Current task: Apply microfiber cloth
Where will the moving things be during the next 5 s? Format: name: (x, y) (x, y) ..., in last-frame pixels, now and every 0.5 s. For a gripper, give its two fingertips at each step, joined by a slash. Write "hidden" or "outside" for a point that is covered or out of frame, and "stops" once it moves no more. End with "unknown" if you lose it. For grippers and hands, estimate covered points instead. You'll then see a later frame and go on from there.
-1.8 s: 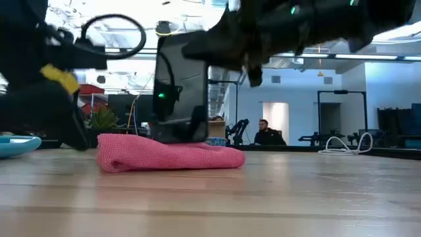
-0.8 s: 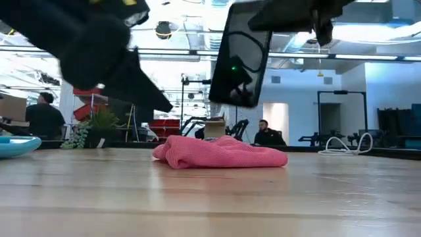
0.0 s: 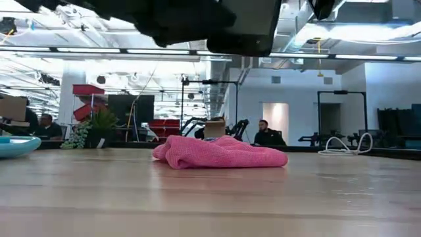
black smartphone: (245, 3) (251, 9) (211, 9) (142, 3) (146, 5) (142, 3) (165, 21) (207, 54) (249, 87) (245, 82) (243, 83)
left gripper: (236, 18)/(227, 17) (237, 25)/(230, 24) (193, 17)/(189, 16) (126, 1)/(122, 4) (129, 2)/(124, 4) outside outside outside (213, 66)/(207, 70) (218, 59)/(214, 69) (224, 68)/(222, 76)

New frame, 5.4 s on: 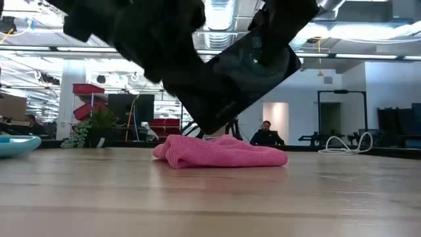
black smartphone: (238, 81) (236, 85) (218, 86) stops
clear spray bottle: hidden hidden hidden hidden hidden hidden hidden hidden (411, 91) (371, 93) (353, 95)
left gripper: (234, 88)/(228, 88) (234, 106)/(229, 102) (222, 109)/(220, 105) stops
right gripper: (264, 65)/(262, 61) (279, 59)/(274, 54) (314, 22)/(310, 18) outside outside outside outside outside outside (393, 46)/(383, 40) (373, 31)/(364, 25)

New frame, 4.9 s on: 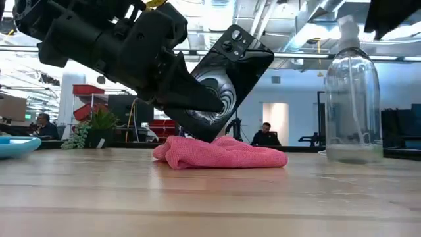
black smartphone: (219, 83) (219, 83) (219, 83) (219, 83) (219, 82) (219, 76) (219, 76) (220, 74) (221, 72) stops
clear spray bottle: (353, 95) (355, 95) (362, 94) (369, 94) (371, 94) (371, 94) (370, 94) (368, 95) (366, 95) stops
left gripper: (224, 107)/(221, 103) (224, 107)/(221, 103) (224, 107)/(221, 103) (224, 107)/(221, 103) (224, 105)/(221, 102) (224, 101)/(222, 97) (225, 100)/(222, 96) (226, 99)/(223, 95) (226, 97)/(223, 93) stops
right gripper: (378, 40)/(366, 32) (362, 14)/(358, 13) (364, 15)/(359, 14) (373, 12)/(369, 11) (376, 13)/(368, 10) (383, 24)/(354, 11) (384, 23)/(358, 8) (383, 22)/(361, 10) (379, 20)/(361, 10) (372, 17)/(359, 8) (368, 25)/(350, 18)

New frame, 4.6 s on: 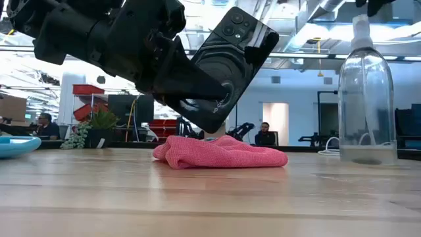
black smartphone: (221, 70) (221, 69) (221, 69) (222, 71) (220, 69) (217, 66) (216, 69) (214, 72) stops
clear spray bottle: (366, 95) (363, 95) (359, 95) (361, 88) (398, 59) (414, 59) (394, 59) (375, 58) stops
left gripper: (227, 95)/(224, 91) (227, 95)/(224, 91) (227, 94)/(224, 90) (227, 96)/(224, 92) (227, 93)/(223, 89) (225, 87)/(219, 84) (223, 90)/(216, 88) (220, 93)/(214, 91) stops
right gripper: (370, 16)/(359, 7) (368, 28)/(348, 21) (365, 39)/(338, 35) (360, 43)/(340, 40) outside outside outside outside outside outside outside

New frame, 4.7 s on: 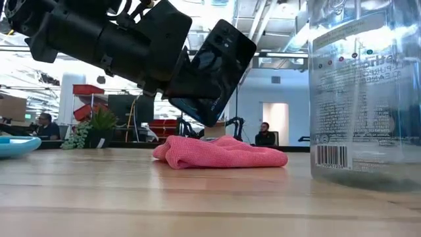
black smartphone: (213, 73) (214, 73) (215, 74) (221, 59) (224, 46) (228, 16) (235, 10) (236, 14) (232, 9) (228, 5) (225, 20)
clear spray bottle: (375, 57) (375, 57) (375, 57) (375, 57) (375, 57) (373, 57) (373, 57) (375, 57) (376, 57) (371, 58) (357, 64)
left gripper: (220, 95)/(213, 92) (224, 93)/(217, 91) (228, 92)/(221, 89) (233, 78)/(225, 76) (235, 66)/(227, 65) (242, 36)/(234, 35) (250, 30)/(241, 30) (251, 35)/(241, 34) (247, 30)/(238, 30) (245, 26)/(236, 26) (236, 43)/(229, 42)

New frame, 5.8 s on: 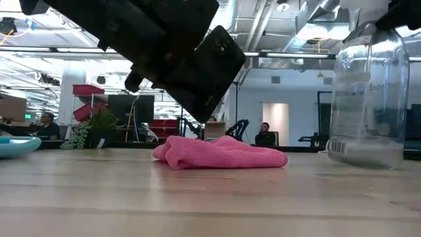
black smartphone: (207, 74) (208, 79) (209, 88) (202, 95) (197, 125) (206, 129) (217, 133) (198, 133) (182, 134) (187, 134) (189, 133)
pink microfiber cloth: (219, 153) (219, 153) (219, 153) (219, 154) (219, 154) (221, 155) (218, 155) (211, 155) (208, 155) (214, 155) (218, 155)
clear spray bottle: (370, 80) (369, 87) (367, 90) (379, 84) (383, 84) (383, 84) (383, 84) (383, 84) (380, 85) (367, 87) (350, 92)
left gripper: (205, 95)/(200, 92) (206, 98)/(201, 95) (205, 105)/(200, 102) (191, 110)/(187, 107) (182, 141)/(179, 138) (190, 146)/(186, 142) (201, 149)/(197, 145) (182, 149)/(178, 145) (165, 148)/(162, 145) (173, 149)/(169, 145) (176, 148)/(172, 145)
right gripper: (377, 25)/(370, 20) (378, 24)/(370, 19) (373, 20)/(365, 16) (384, 10)/(377, 6) outside outside outside outside outside (383, 83)/(397, 56) (362, 93)/(374, 78)

